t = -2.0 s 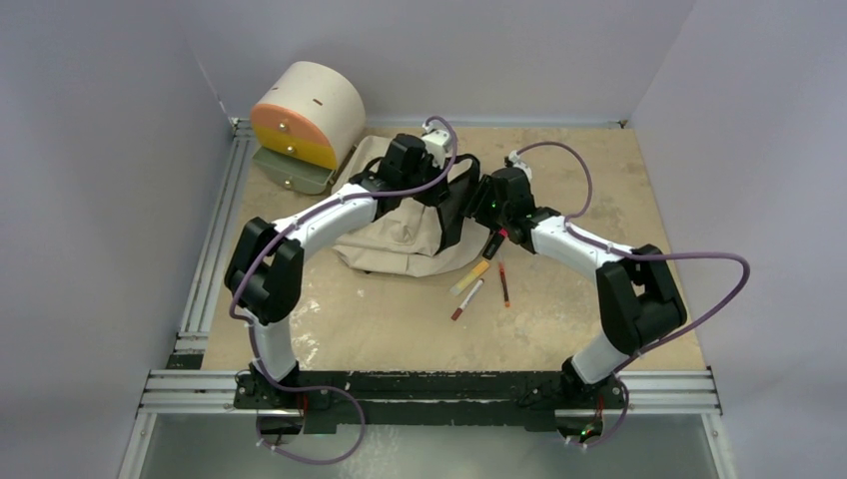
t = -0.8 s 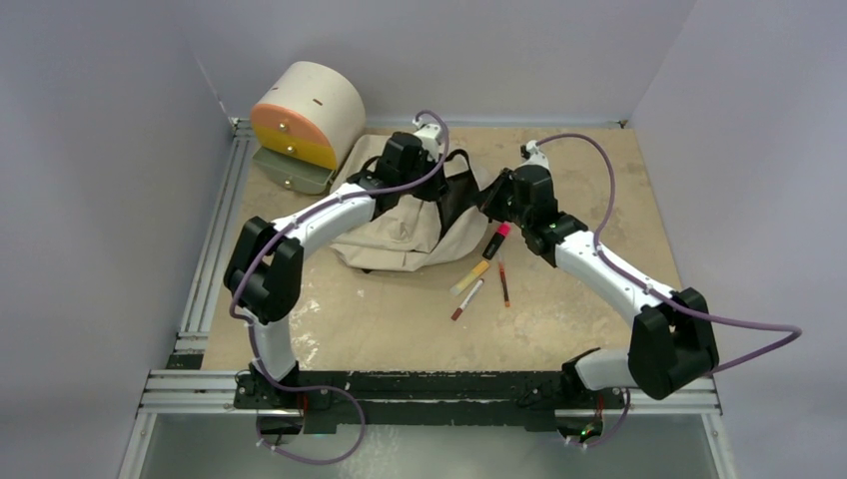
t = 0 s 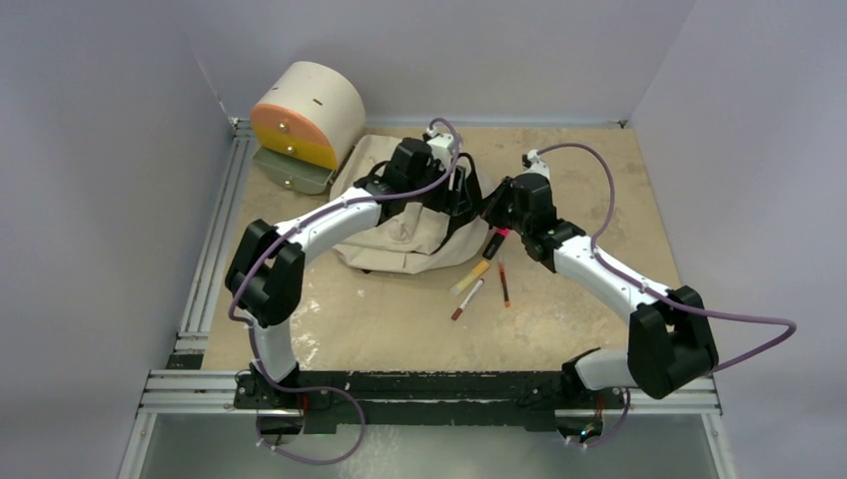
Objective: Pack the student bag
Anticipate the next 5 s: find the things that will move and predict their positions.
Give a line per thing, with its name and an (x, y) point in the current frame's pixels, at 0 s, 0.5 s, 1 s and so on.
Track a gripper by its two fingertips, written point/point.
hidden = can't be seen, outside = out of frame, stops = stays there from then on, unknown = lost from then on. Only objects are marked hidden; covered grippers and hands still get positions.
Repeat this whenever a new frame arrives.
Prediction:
robot's left gripper: (453, 199)/(471, 206) (452, 192)/(462, 196) (465, 209)/(467, 210) (468, 213)/(474, 215) (412, 157)/(431, 161) (370, 202)/(392, 202) (371, 240)/(391, 237) (377, 241)/(396, 237) (377, 265)/(394, 261) stops
robot's right gripper: (476, 205)/(476, 205) (476, 205)/(476, 205) (475, 205)/(475, 205) (475, 205)/(475, 205) (485, 202)/(496, 207) (425, 223)/(435, 223) (430, 257)/(437, 257) (443, 278)/(453, 278) (420, 254)/(424, 254) stops

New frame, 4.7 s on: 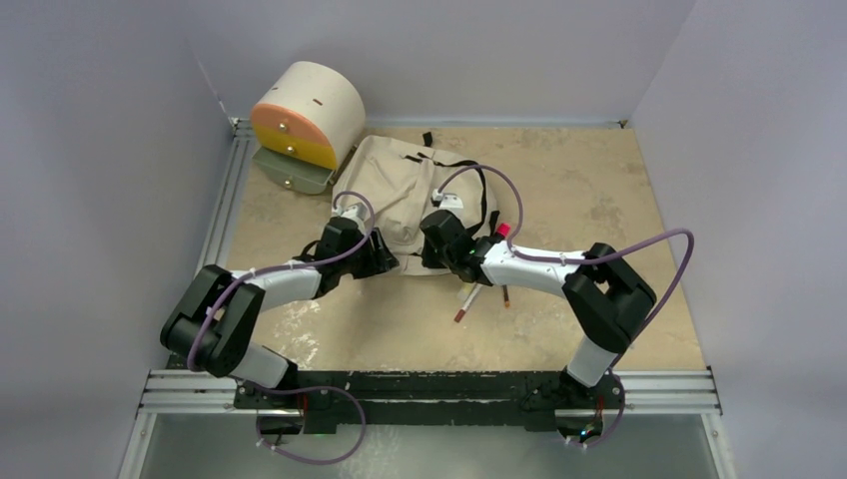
robot's left gripper: (381, 266)/(397, 262) (380, 266)/(395, 263) (380, 266)/(396, 262) (381, 265)/(396, 262) (381, 265)/(396, 262) (381, 265)/(396, 262) (381, 265)/(396, 262) (382, 265)/(396, 262) (380, 267)/(394, 264) (368, 278)/(384, 275) (361, 287)/(377, 283)
robot's right gripper: (423, 254)/(425, 254) (428, 254)/(429, 254) (424, 236)/(429, 236) (420, 232)/(429, 230) (421, 263)/(427, 261) (431, 249)/(439, 248) (415, 230)/(430, 228) (417, 233)/(432, 231) (436, 200)/(461, 200) (466, 202)/(493, 207) (471, 211)/(472, 211)

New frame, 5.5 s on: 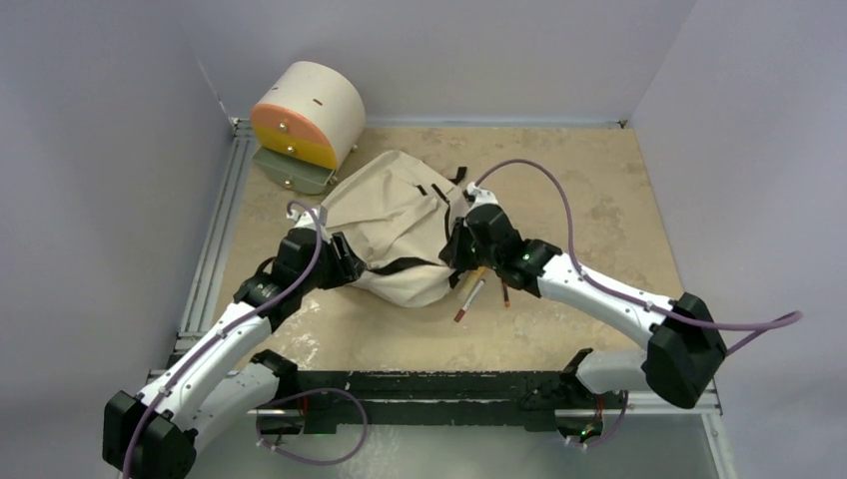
beige canvas backpack: (394, 228) (383, 257) (383, 258) (383, 259) (384, 259) (384, 259) (384, 259) (384, 259) (383, 262) stops
robot's left gripper: (347, 269)/(364, 265) (334, 285)/(353, 278) (353, 254)/(372, 252) (412, 245)/(432, 249) (435, 220)/(456, 221) (434, 229)/(454, 229) (439, 232)/(452, 233) (443, 234)/(445, 234) (452, 239)/(453, 239) (449, 248)/(450, 248) (449, 258)/(451, 259)
robot's right gripper: (440, 255)/(440, 255) (395, 321)/(411, 318) (455, 232)/(477, 237) (459, 242)/(479, 247) (461, 250)/(476, 255) (465, 253)/(478, 257) (467, 254)/(479, 258) (467, 253)/(481, 257) (463, 238)/(480, 245) (444, 242)/(463, 247) (441, 240)/(448, 241)

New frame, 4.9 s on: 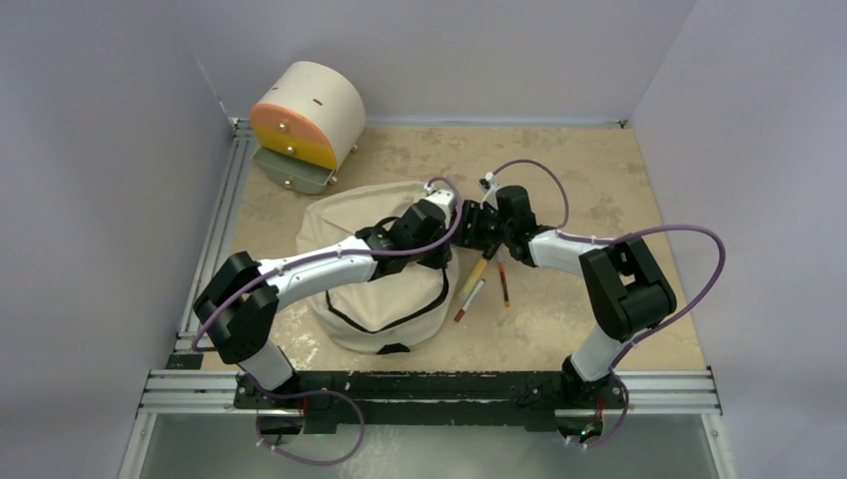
beige canvas backpack: (377, 265) (375, 265) (372, 254) (376, 247) (379, 240) (380, 239) (381, 238) (388, 232) (394, 222) stops
robot's left gripper: (450, 257)/(452, 257) (446, 264)/(448, 265) (437, 269)/(438, 269) (432, 274)/(433, 275) (433, 277)/(435, 278) (434, 276)/(436, 277) (434, 277)/(435, 277) (427, 280)/(428, 280) (418, 278)/(420, 278) stops
robot's right gripper: (439, 238)/(451, 241) (442, 238)/(442, 238) (437, 214)/(437, 214) (437, 175)/(442, 177) (453, 196)/(469, 202) (438, 256)/(452, 265) (446, 257)/(446, 257) (466, 230)/(466, 230) (463, 194)/(463, 194) (462, 191)/(477, 196) (433, 251)/(447, 258)

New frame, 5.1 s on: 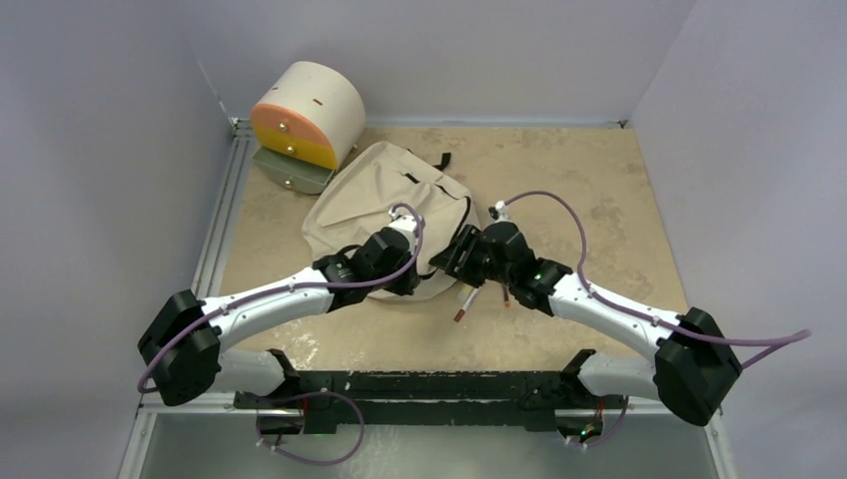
robot's left gripper: (416, 279)/(418, 279) (415, 278)/(417, 278) (411, 271)/(413, 272) (411, 271)/(413, 272) (412, 272)/(413, 272) (408, 264)/(410, 265) (408, 258)/(409, 258) (389, 257)/(391, 257) (374, 262)/(376, 262) (351, 254)/(371, 252) (349, 241)/(370, 239)
robot's right gripper: (432, 260)/(446, 269) (428, 266)/(431, 268) (445, 263)/(445, 263) (433, 253)/(447, 263) (428, 261)/(435, 266) (450, 254)/(450, 254) (467, 243)/(467, 243) (472, 240)/(472, 240) (475, 240)/(475, 240) (458, 242)/(458, 242) (448, 258)/(463, 259)

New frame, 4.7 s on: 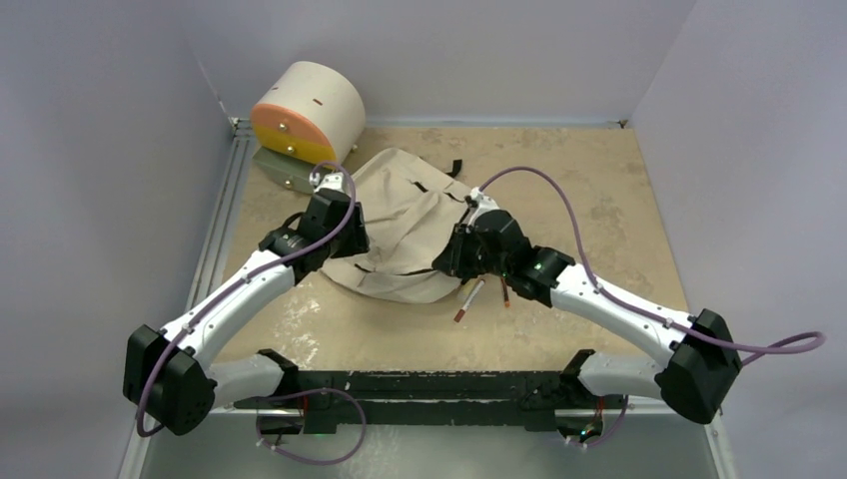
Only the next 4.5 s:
robot's left gripper: (346, 243)/(367, 240) (364, 215)/(385, 212) (400, 186)/(419, 179) (406, 194)/(423, 184) (411, 192)/(427, 181) (422, 187)/(429, 183) (429, 187)/(430, 186) (423, 169)/(424, 168) (418, 178)/(420, 177) (408, 186)/(416, 184)
robot's right gripper: (435, 262)/(439, 262) (453, 223)/(472, 225) (446, 195)/(461, 198) (436, 196)/(448, 197) (436, 204)/(442, 205) (435, 204)/(439, 205) (437, 205)/(445, 207) (439, 203)/(452, 205) (436, 192)/(454, 195) (426, 188)/(442, 190)

